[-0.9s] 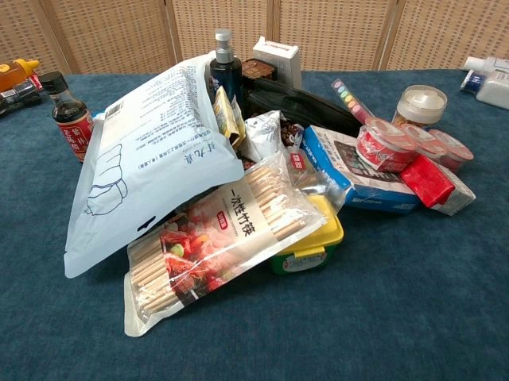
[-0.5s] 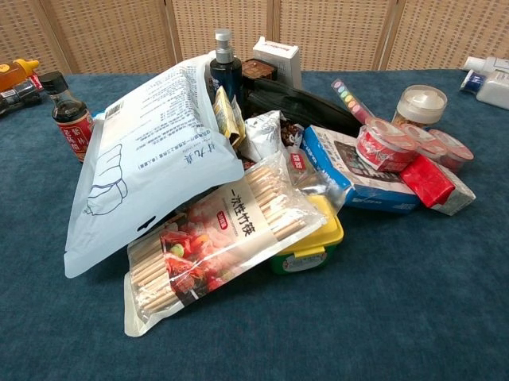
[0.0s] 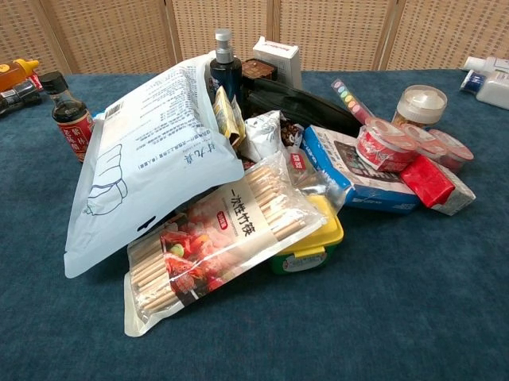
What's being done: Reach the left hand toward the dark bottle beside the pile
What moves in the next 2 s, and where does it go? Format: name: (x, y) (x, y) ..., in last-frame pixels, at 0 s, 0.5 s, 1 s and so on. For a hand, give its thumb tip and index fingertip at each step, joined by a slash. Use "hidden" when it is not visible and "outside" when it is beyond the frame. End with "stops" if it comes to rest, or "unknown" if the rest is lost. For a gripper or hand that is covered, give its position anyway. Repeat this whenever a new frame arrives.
dark bottle with red label: (72, 121) (72, 121) (74, 121) (62, 123) (39, 73)
large pale blue pouch: (146, 156) (146, 156) (146, 156) (142, 158) (136, 161)
left robot hand: outside (67, 137)/(45, 74) (103, 137)/(91, 88) (104, 120)/(85, 110) (79, 58)/(55, 50)

